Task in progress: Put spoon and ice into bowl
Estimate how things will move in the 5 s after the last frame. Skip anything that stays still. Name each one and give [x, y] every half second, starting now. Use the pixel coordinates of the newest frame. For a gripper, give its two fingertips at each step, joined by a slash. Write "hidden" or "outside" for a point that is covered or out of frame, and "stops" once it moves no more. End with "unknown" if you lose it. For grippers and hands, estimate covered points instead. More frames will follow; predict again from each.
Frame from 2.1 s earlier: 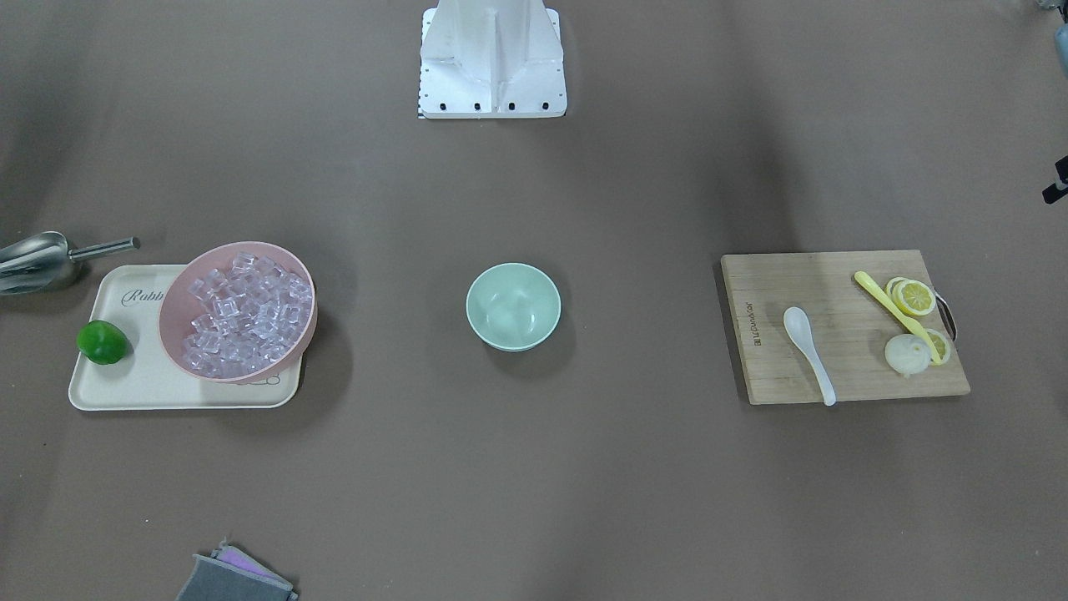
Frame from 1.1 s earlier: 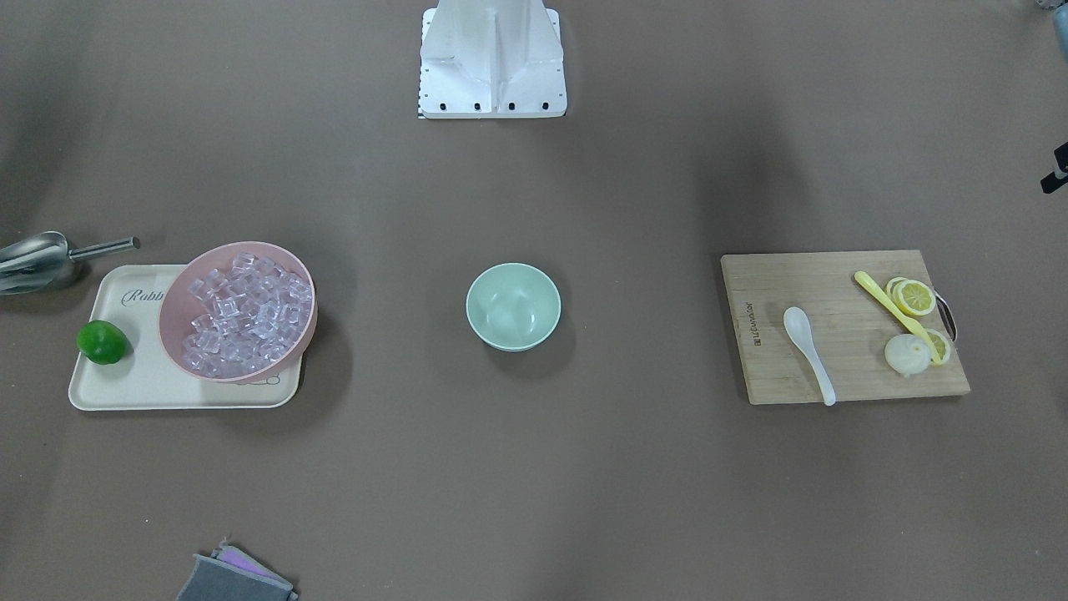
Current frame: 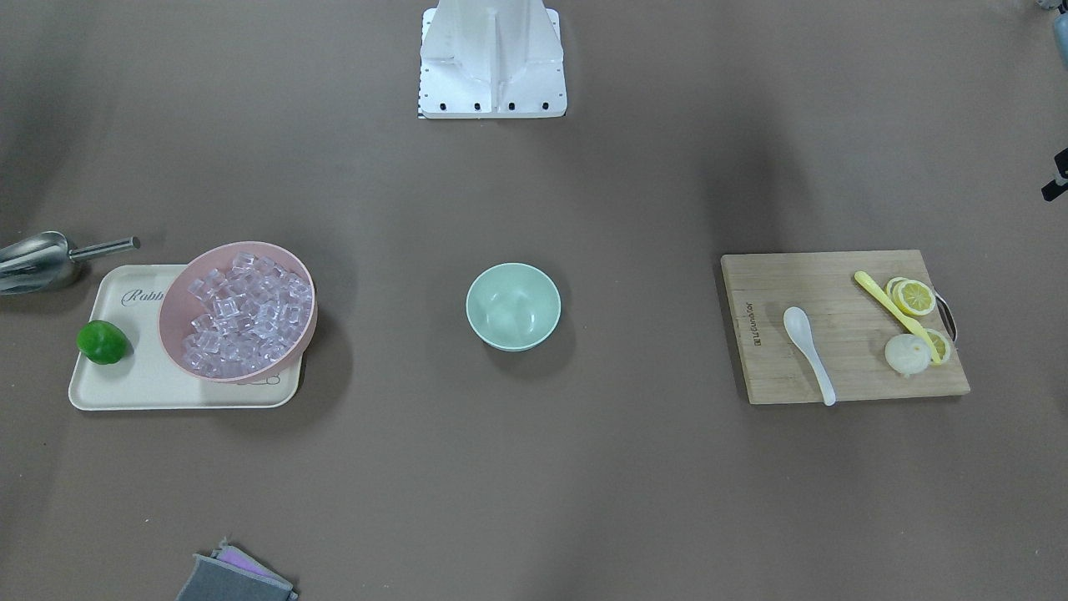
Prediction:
white ceramic spoon: [808, 349] [808, 349] [808, 349] [808, 349] [807, 350] [806, 350] [795, 351] [721, 340] [586, 314] [549, 313] [539, 317]
robot's left gripper: outside/[1046, 198] outside/[1031, 210] [941, 269]/[887, 268] [846, 324]/[805, 328] [823, 346]/[791, 350] [814, 353]/[786, 356] [806, 355]/[793, 357] [721, 352]/[708, 354] [580, 317]/[566, 319] [539, 299]/[523, 301] [555, 290]/[501, 297]
robot's right gripper: outside outside outside outside [74, 243]/[13, 256] [99, 248]/[37, 259] [103, 245]/[42, 257] [125, 249]/[63, 260] [191, 261]/[127, 269] [203, 265]/[140, 273] [226, 270]/[162, 279]

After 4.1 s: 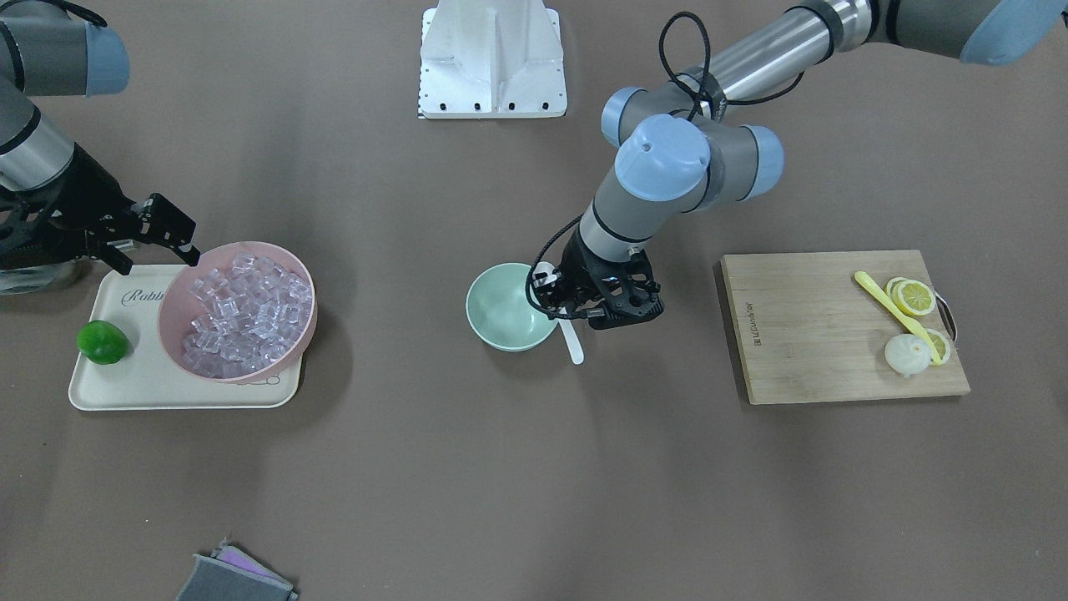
white ceramic spoon: [557, 309] [547, 314] [537, 318] [527, 323] stops
clear ice cube: [227, 307] [227, 307] [227, 307] [227, 307] [227, 307] [227, 307] [227, 307] [227, 307] [238, 304] [271, 295] [373, 281]
robot's left gripper: [563, 311]/[550, 313] [542, 297]/[517, 300] [557, 289]/[501, 296] [566, 288]/[510, 295] [573, 289]/[517, 297] [605, 292]/[549, 299] [666, 281]/[611, 285] [688, 275]/[633, 279] [698, 275]/[644, 277] [776, 268]/[723, 265] [880, 240]/[830, 228]
robot's right gripper: [195, 262]/[132, 270] [207, 266]/[144, 274] [231, 273]/[167, 283] [239, 295]/[194, 301] [239, 300]/[199, 305] [241, 301]/[200, 305] [241, 302]/[207, 306] [241, 305]/[212, 308] [241, 306]/[225, 308] [264, 301]/[249, 303] [390, 269]/[375, 270]

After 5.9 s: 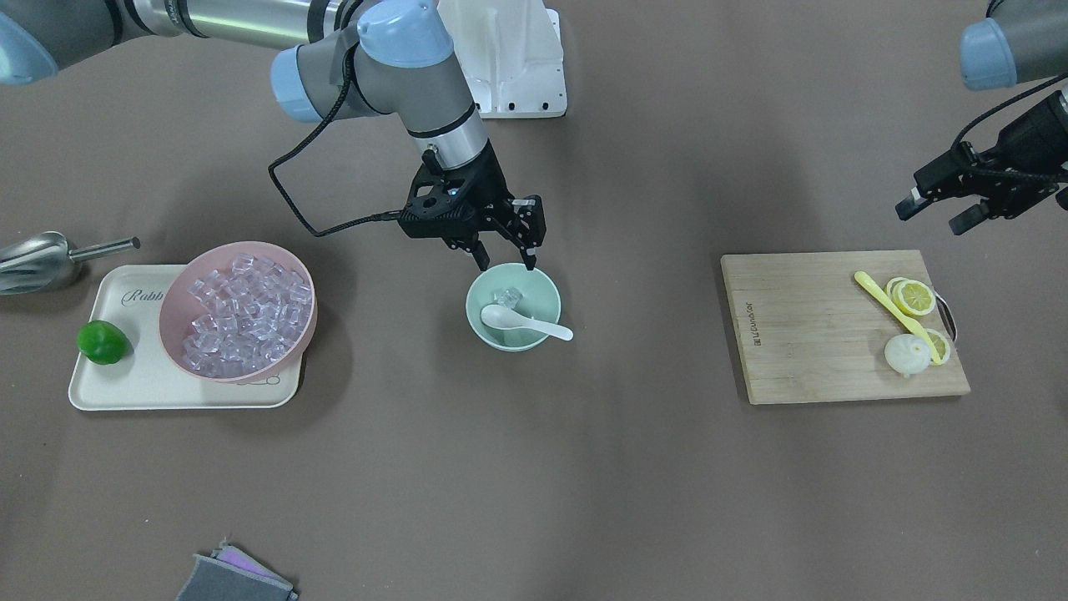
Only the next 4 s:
robot's left gripper: [950, 230]/[899, 216] [968, 238]/[916, 224] outside/[1013, 231] outside outside outside stops
robot's right gripper: [529, 269]/[487, 270] [406, 256]/[344, 259] [139, 268]/[66, 283] outside outside outside stops

